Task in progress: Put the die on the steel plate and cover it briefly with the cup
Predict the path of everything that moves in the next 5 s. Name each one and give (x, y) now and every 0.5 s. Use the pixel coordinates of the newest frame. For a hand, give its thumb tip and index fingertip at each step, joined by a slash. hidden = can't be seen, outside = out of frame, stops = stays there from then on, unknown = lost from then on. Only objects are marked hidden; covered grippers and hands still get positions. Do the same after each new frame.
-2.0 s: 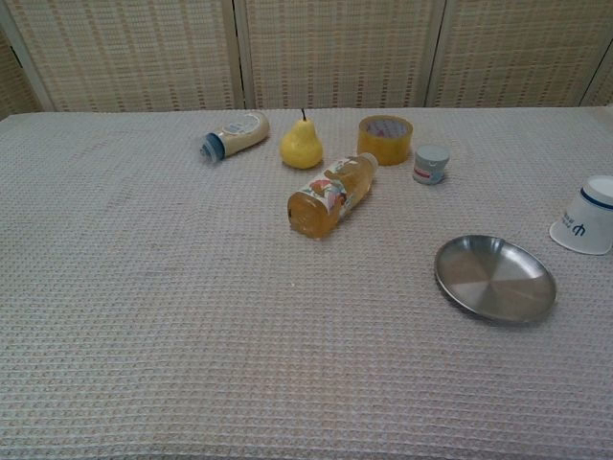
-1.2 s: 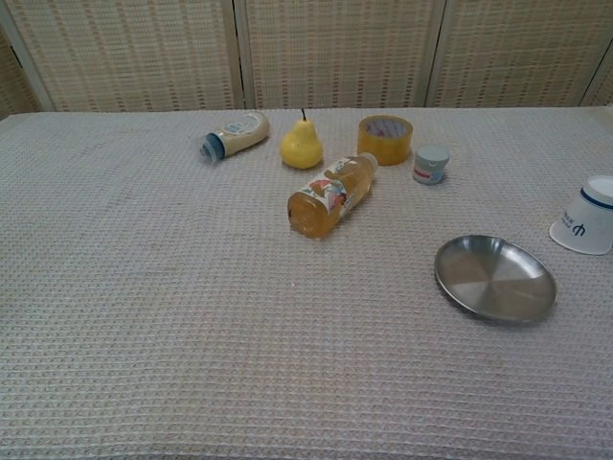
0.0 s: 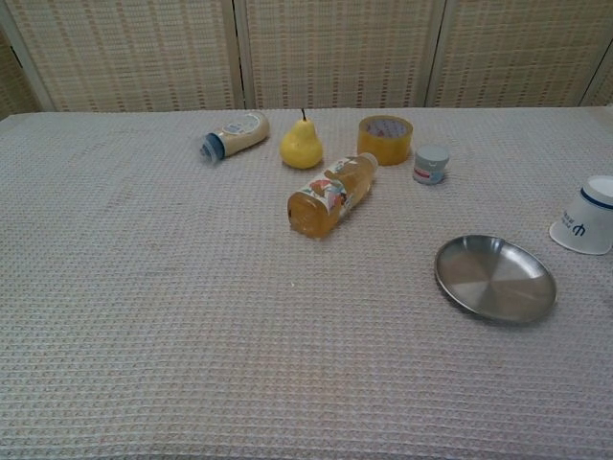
white die: hidden hidden hidden (564, 271) (530, 288) (475, 274) (459, 266) stops
white paper cup: (588, 218) (588, 218) (588, 218) (588, 218) (588, 218) (588, 218) (588, 218) (588, 217) (586, 216) (583, 210) (585, 233)
right robot hand: outside outside outside (568, 282)/(559, 259) (559, 284)/(533, 250) (558, 258)/(516, 202) (606, 220)/(557, 148) (610, 226)/(575, 163) (591, 225)/(566, 188) (584, 212)/(581, 190) (560, 211)/(563, 196)

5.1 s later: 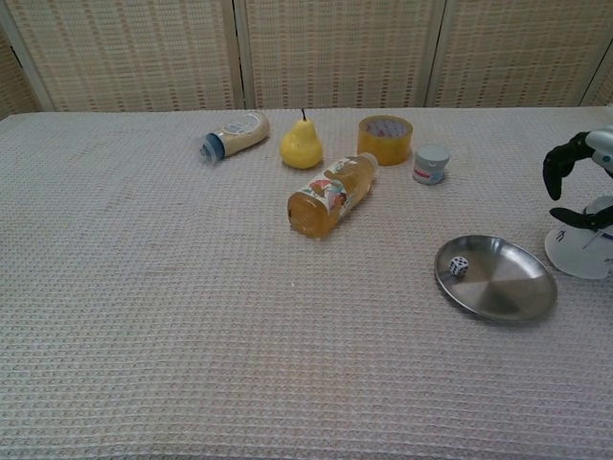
white paper cup: (586, 241) (582, 238) (582, 238) (580, 235) (559, 222) (514, 233) (493, 253) (499, 250) (511, 262) (511, 265) (522, 253)
round steel plate: (495, 278) (495, 278) (495, 278) (495, 278) (495, 278) (495, 278) (495, 278) (497, 277) (503, 281) (506, 276) (512, 267)
right robot hand: (552, 212)/(556, 197) (572, 222)/(544, 181) (602, 249)/(558, 177) (595, 246)/(567, 196) (569, 234)/(548, 190) (526, 244)/(502, 198) (499, 263)/(475, 220) (501, 264)/(478, 225) (507, 280)/(484, 246) (505, 281)/(484, 249) (516, 270)/(495, 239)

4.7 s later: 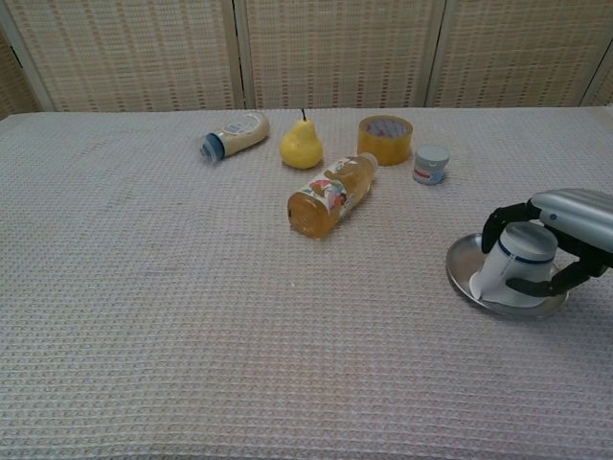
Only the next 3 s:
white paper cup: (513, 265) (529, 245) (528, 245) (519, 246) (523, 235) (577, 215) (608, 211)
round steel plate: (507, 275) (516, 262) (514, 264) stops
right robot hand: (508, 283)/(486, 251) (522, 262)/(502, 231) (521, 262)/(500, 230) (513, 263)/(492, 232) (518, 253)/(496, 220) (575, 233)/(555, 198) (608, 230)/(604, 195)

